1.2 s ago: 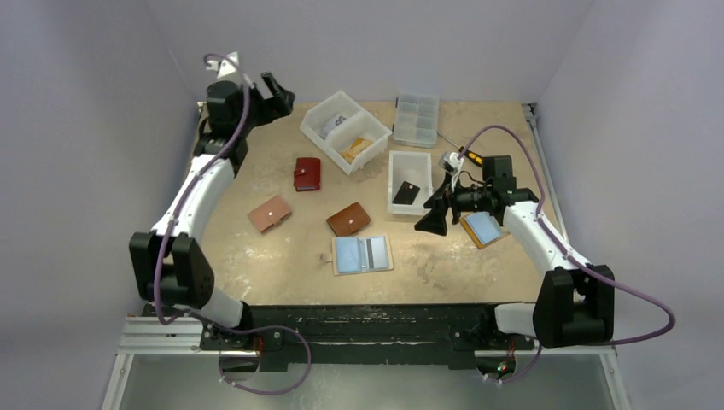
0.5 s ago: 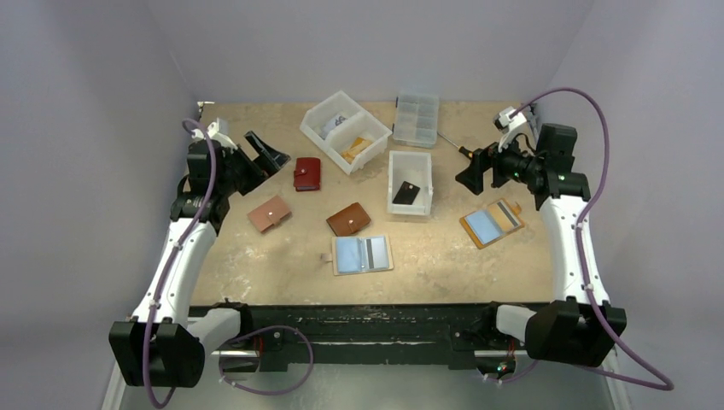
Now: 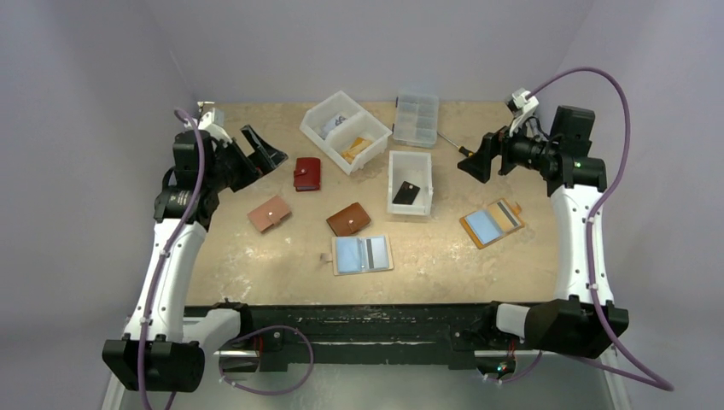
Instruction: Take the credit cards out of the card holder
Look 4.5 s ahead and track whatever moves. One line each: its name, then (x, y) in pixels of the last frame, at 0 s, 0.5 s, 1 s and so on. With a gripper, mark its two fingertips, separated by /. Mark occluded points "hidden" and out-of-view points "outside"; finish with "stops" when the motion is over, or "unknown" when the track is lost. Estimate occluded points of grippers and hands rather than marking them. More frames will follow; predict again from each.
left gripper: (287, 156)/(279, 164) (288, 161)/(280, 168) (288, 165)/(281, 172) (290, 173)/(282, 180) (289, 181)/(281, 187) (288, 181)/(281, 188) (291, 181)/(283, 187) stops
right gripper: (457, 165)/(460, 169) (456, 156)/(460, 160) (456, 147)/(460, 152) (459, 148)/(463, 153) (460, 150)/(464, 155) (462, 151)/(466, 155) (466, 151)/(469, 155) (469, 150)/(473, 155) stops

